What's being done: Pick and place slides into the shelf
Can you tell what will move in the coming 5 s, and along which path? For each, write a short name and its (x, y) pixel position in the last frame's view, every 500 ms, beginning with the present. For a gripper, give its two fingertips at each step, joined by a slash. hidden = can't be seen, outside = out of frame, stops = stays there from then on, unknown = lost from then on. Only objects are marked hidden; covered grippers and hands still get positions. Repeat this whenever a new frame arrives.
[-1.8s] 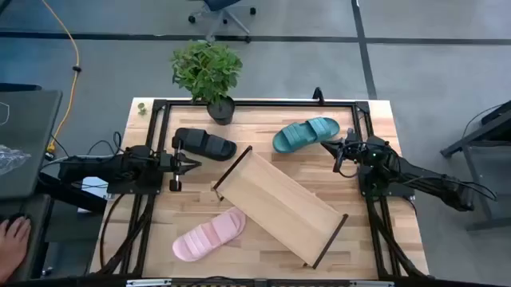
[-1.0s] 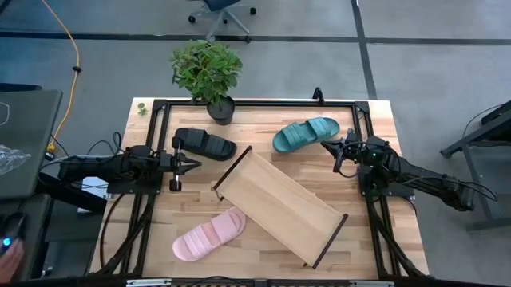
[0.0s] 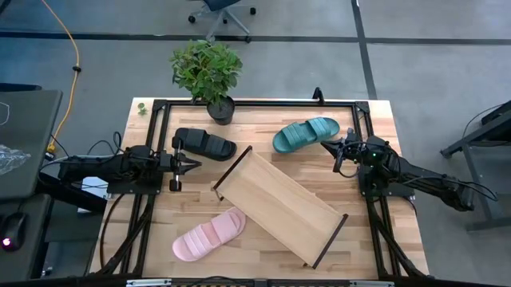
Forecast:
robot's right gripper: (320, 142)/(320, 142) (320, 142)/(320, 142) (320, 142)/(320, 142) (320, 142)/(320, 142) (321, 141)/(321, 141) (333, 121)/(333, 121) (337, 110)/(337, 110) (323, 102)/(323, 102) (317, 98)/(317, 98) (319, 104)/(319, 104) (311, 121)/(313, 123)

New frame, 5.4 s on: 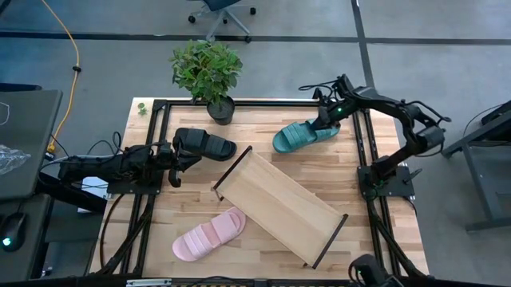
robot's right gripper: (309, 128)/(311, 130) (303, 130)/(305, 131) (302, 129)/(305, 130) (301, 130)/(304, 132) (295, 136)/(298, 136) (296, 136)/(297, 137) (296, 136)/(297, 136) (297, 136)/(297, 136) (297, 135)/(297, 135) (299, 130)/(299, 130) (300, 130)/(300, 130)

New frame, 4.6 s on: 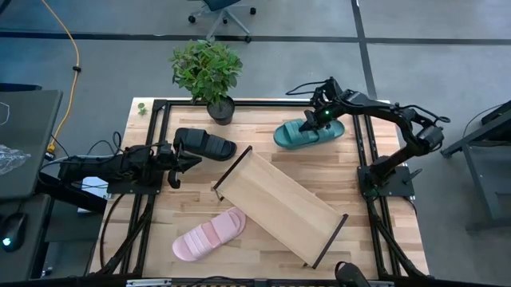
teal slide sandal: (308, 133) (308, 133) (311, 118) (313, 116) (315, 115) (317, 114) (319, 114) (321, 113) (318, 124) (316, 134) (314, 140)
robot's right gripper: (299, 130)/(299, 130) (300, 130)/(300, 130) (302, 115)/(302, 115) (306, 110)/(306, 110) (305, 113)/(305, 113) (310, 110)/(310, 110) (315, 108)/(315, 108) (314, 112)/(314, 112) (310, 125)/(310, 125) (309, 131)/(309, 131) (314, 128)/(314, 128)

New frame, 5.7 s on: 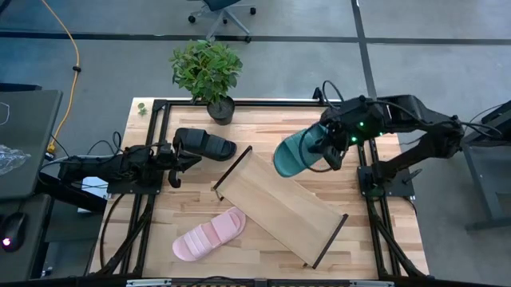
teal slide sandal: (311, 149) (307, 155) (304, 165) (304, 177) (307, 191) (307, 209) (308, 223) (310, 226) (314, 230) (311, 233) (309, 235)
robot's right gripper: (309, 150)/(309, 150) (306, 156)/(306, 156) (301, 169)/(301, 169) (304, 179)/(304, 179) (304, 195)/(304, 195) (298, 218)/(298, 218) (304, 233)/(304, 233) (306, 235)/(306, 235) (310, 241)/(310, 241) (307, 244)/(307, 244) (305, 246)/(305, 246)

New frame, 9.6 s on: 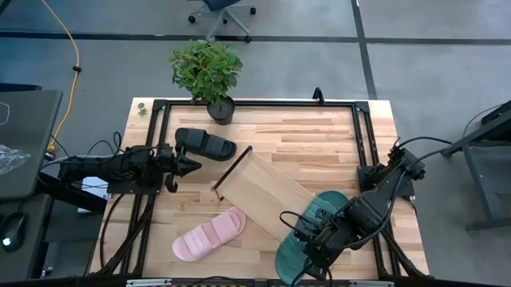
robot's left gripper: (201, 166)/(201, 166) (201, 166)/(201, 166) (201, 166)/(201, 166) (201, 166)/(201, 166) (201, 166)/(201, 166) (201, 166)/(201, 166) (200, 160)/(200, 161) (185, 146)/(185, 146) (183, 145)/(183, 145) (183, 138)/(184, 138) (187, 133)/(188, 133)
robot's right gripper: (306, 251)/(306, 251) (306, 252)/(306, 250) (307, 252)/(308, 248) (310, 251)/(311, 247) (309, 247)/(312, 237) (309, 218)/(313, 208) (305, 165)/(311, 157) (303, 144)/(310, 136) (303, 135)/(310, 127) stops

